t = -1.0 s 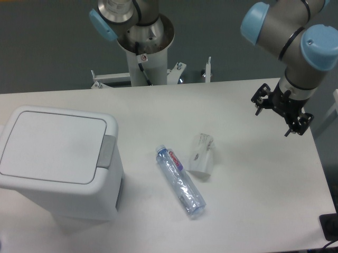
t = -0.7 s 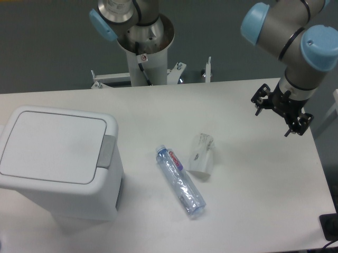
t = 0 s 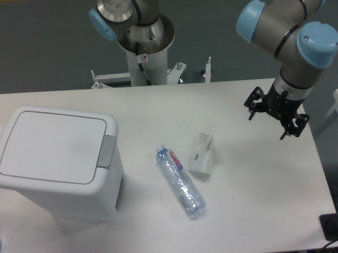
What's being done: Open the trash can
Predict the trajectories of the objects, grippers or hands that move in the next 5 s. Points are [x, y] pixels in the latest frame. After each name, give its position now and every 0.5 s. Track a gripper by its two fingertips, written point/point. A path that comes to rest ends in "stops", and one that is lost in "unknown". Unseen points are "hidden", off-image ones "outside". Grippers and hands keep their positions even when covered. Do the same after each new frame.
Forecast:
gripper: [284, 134]/[255, 117] [262, 146]/[228, 133] [234, 166]/[197, 155] [200, 168]/[163, 152] [162, 172]/[126, 156] [146, 172]/[109, 155] [145, 173]/[109, 157] [144, 173]/[108, 156] [162, 175]/[124, 159] [227, 178]/[189, 167] [277, 161]/[242, 151]

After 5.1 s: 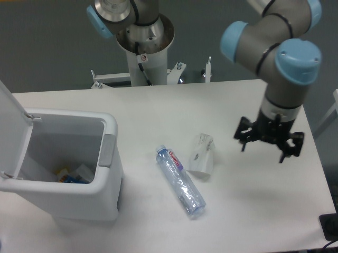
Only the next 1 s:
gripper: [280, 159]/[246, 149] [302, 151]/[271, 136] [299, 156]/[269, 140]

